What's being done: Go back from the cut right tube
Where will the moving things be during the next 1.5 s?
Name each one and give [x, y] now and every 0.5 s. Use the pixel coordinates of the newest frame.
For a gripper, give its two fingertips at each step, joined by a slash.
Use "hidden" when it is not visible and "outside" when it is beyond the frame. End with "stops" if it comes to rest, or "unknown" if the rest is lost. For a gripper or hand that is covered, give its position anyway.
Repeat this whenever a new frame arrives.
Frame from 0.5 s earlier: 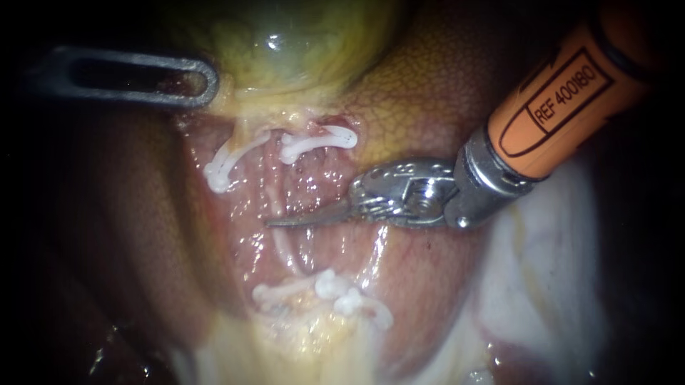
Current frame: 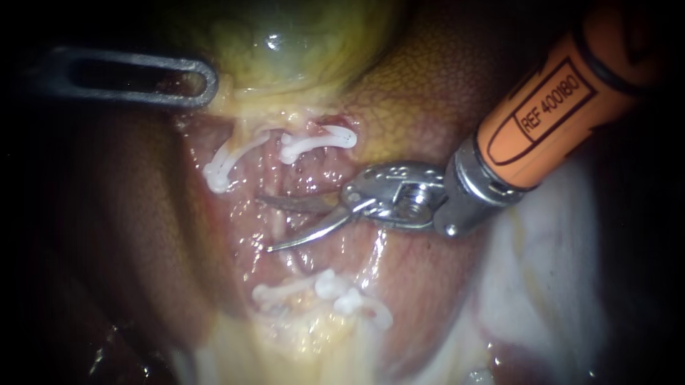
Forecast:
right gripper: [258, 197]/[269, 249] [298, 194]/[302, 263] [377, 188]/[378, 258] [410, 188]/[411, 259]

